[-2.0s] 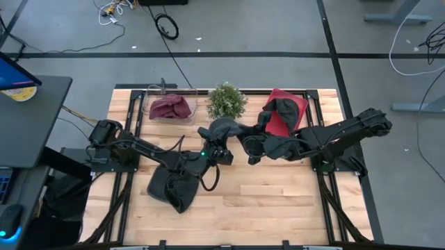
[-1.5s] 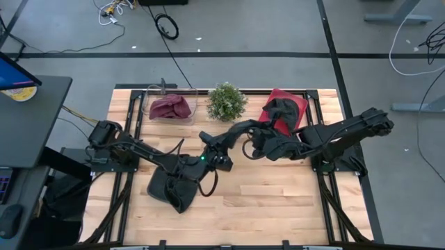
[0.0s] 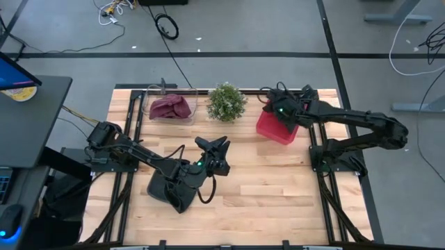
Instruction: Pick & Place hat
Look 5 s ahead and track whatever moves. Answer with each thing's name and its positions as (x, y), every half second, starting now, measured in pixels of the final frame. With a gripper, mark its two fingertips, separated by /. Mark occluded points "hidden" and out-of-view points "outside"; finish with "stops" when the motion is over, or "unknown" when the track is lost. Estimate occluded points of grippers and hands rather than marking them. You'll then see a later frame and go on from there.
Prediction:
robot's left gripper: (226, 136)/(229, 141) (227, 136)/(229, 140) (229, 136)/(231, 141) (229, 137)/(231, 141) (223, 135)/(225, 139) (222, 148)/(224, 153) (209, 176)/(209, 177) (189, 162)/(189, 168) (189, 158)/(189, 170) (184, 156)/(185, 170) (184, 165)/(183, 175)
robot's right gripper: (291, 95)/(291, 94) (287, 111)/(288, 111) (283, 122)/(283, 121) (282, 123)/(285, 120) (278, 118)/(288, 108) (268, 130)/(275, 121) (259, 146)/(264, 137) (255, 151)/(258, 142) stops

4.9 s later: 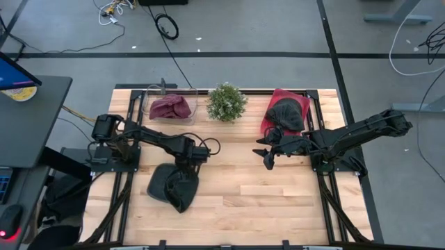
black baseball cap: (173, 187) (178, 188) (212, 165) (218, 163) (224, 160) (227, 159) (234, 153) (253, 142) (276, 111) (289, 106) (288, 106)
robot's left gripper: (184, 163)/(184, 176) (188, 172)/(187, 173) (211, 152)/(211, 153) (217, 147)/(217, 147) (220, 145)/(220, 146) (221, 145)/(221, 146) (222, 148)/(222, 156) (218, 151)/(218, 162) (217, 152)/(217, 163) (215, 155)/(215, 166) (215, 158)/(215, 168)
robot's right gripper: (253, 150)/(257, 142) (253, 150)/(257, 142) (252, 155)/(255, 147) (247, 156)/(248, 147) (239, 161)/(240, 148) (237, 155)/(238, 154) (243, 145)/(243, 144) (259, 135)/(260, 134) (285, 102)/(285, 101) (303, 81)/(303, 80) (301, 81)/(302, 80)

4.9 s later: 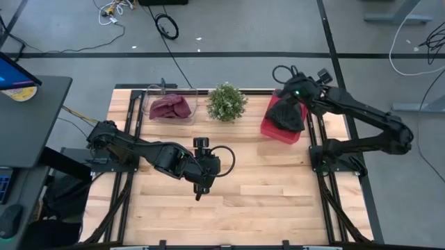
black baseball cap: (288, 106) (288, 107) (286, 110) (285, 113) stops
robot's left gripper: (215, 157)/(215, 168) (214, 158)/(213, 169) (214, 158)/(214, 169) (213, 160)/(213, 170) (212, 160)/(212, 171) (213, 159)/(212, 170) (213, 159)/(212, 170) (212, 160)/(212, 169) (211, 154)/(212, 159) (217, 159)/(217, 159) (208, 143)/(208, 143)
robot's right gripper: (302, 79)/(303, 79) (302, 85)/(302, 85) (293, 92)/(294, 91) (287, 98)/(288, 97) (286, 113)/(286, 113) (282, 117)/(287, 114) (282, 114)/(294, 106) (281, 116)/(291, 108) (283, 126)/(290, 120) (270, 161)/(271, 161) (269, 163)/(269, 162)

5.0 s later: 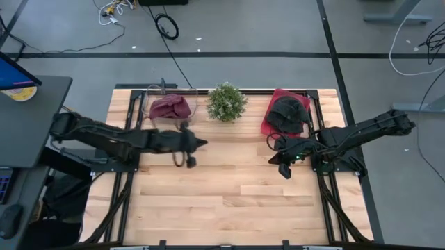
robot's left gripper: (208, 143)/(208, 143) (190, 137)/(190, 137) (180, 135)/(180, 136) (179, 144)/(179, 144) (173, 138)/(173, 138) (168, 136)/(168, 136) (169, 140)/(169, 140) (170, 142)/(170, 142) (173, 149)/(173, 149) stops
robot's right gripper: (269, 163)/(269, 162) (269, 161)/(269, 160) (268, 160)/(268, 159) (268, 160)/(268, 159) (270, 160)/(270, 160) (269, 160)/(270, 160) (269, 160)/(269, 160) (266, 160)/(266, 159) (266, 159)/(266, 159) (267, 161)/(267, 161) (278, 145)/(278, 145)

